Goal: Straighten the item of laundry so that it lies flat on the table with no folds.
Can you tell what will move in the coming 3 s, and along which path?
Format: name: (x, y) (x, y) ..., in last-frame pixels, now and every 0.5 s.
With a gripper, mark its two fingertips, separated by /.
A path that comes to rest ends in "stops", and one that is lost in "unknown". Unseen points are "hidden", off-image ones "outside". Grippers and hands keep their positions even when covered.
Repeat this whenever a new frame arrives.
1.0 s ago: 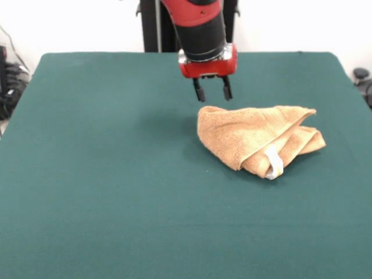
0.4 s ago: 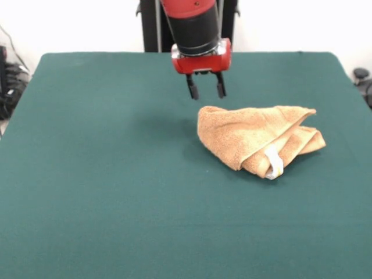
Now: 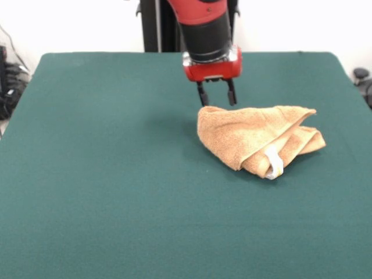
orange towel: (258, 137) (258, 137) (258, 137) (258, 138) (252, 144) (242, 155) (234, 163)
gripper: (233, 106)/(213, 107) (267, 116)/(248, 118) (274, 117)/(254, 119) (284, 122)/(264, 122) (277, 130)/(255, 128) (262, 142)/(238, 140) (241, 152)/(216, 149)

